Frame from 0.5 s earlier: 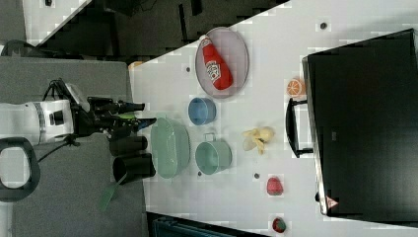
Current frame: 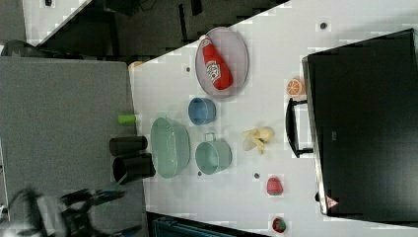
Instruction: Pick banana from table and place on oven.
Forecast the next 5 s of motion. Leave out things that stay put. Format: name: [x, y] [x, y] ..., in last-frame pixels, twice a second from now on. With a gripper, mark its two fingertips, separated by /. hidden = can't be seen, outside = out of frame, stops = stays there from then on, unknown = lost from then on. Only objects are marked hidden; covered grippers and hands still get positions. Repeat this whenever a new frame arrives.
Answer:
plush peeled banana: [259, 138] [259, 138] [259, 138] [259, 138] [256, 136] [253, 134] [247, 133] [203, 137] [175, 139] [235, 131] [295, 122]
robot gripper: [125, 193]/[141, 227] [160, 172]/[176, 201] [195, 150]/[211, 175] [230, 129]/[246, 149] [237, 130]/[250, 145] [243, 132]/[252, 141] [245, 134]/[251, 139] [199, 137]/[205, 146] [170, 139]/[176, 151] [230, 134]/[236, 144] [291, 129]/[297, 138]

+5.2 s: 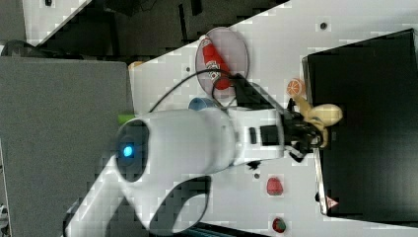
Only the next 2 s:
plush peeled banana: [319, 119] [325, 123] stops
robot gripper: [315, 127]/[321, 136] [314, 121]/[331, 143] [271, 128]/[301, 156] [185, 143]/[208, 172] [121, 151]/[129, 183]

